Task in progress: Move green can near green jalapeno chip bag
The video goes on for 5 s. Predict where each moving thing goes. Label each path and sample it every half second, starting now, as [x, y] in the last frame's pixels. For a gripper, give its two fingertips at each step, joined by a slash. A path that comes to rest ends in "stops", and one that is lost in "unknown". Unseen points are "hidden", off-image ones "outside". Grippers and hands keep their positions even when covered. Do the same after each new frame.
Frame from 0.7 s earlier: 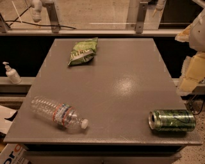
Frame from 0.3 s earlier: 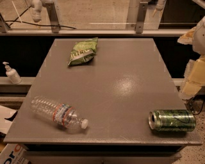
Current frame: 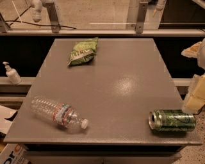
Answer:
green can: [172, 120] [172, 120] [172, 120] [172, 120] [171, 118] [170, 115] [163, 108] [162, 108] [158, 100] [146, 83] [128, 68]
robot gripper: [182, 53]/[185, 111] [183, 58]/[187, 117] [182, 71]/[186, 131] [176, 81]/[181, 139] [173, 91]/[176, 137] [171, 100]/[171, 130] [163, 97]/[163, 121] [163, 97]/[162, 122] [159, 90]/[157, 113] [149, 76]/[145, 95] [132, 62]/[128, 78]

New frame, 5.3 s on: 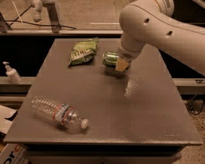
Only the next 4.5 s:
green can: [117, 61] [108, 61] [102, 63] [102, 62] stops
robot gripper: [121, 56]/[118, 70] [112, 56]/[109, 70] [106, 57]/[104, 71] [105, 57]/[103, 71] [105, 55]/[103, 69] [104, 53]/[103, 72] [105, 47]/[103, 80] [112, 47]/[108, 80] [125, 47]/[118, 80] [134, 47]/[124, 77]

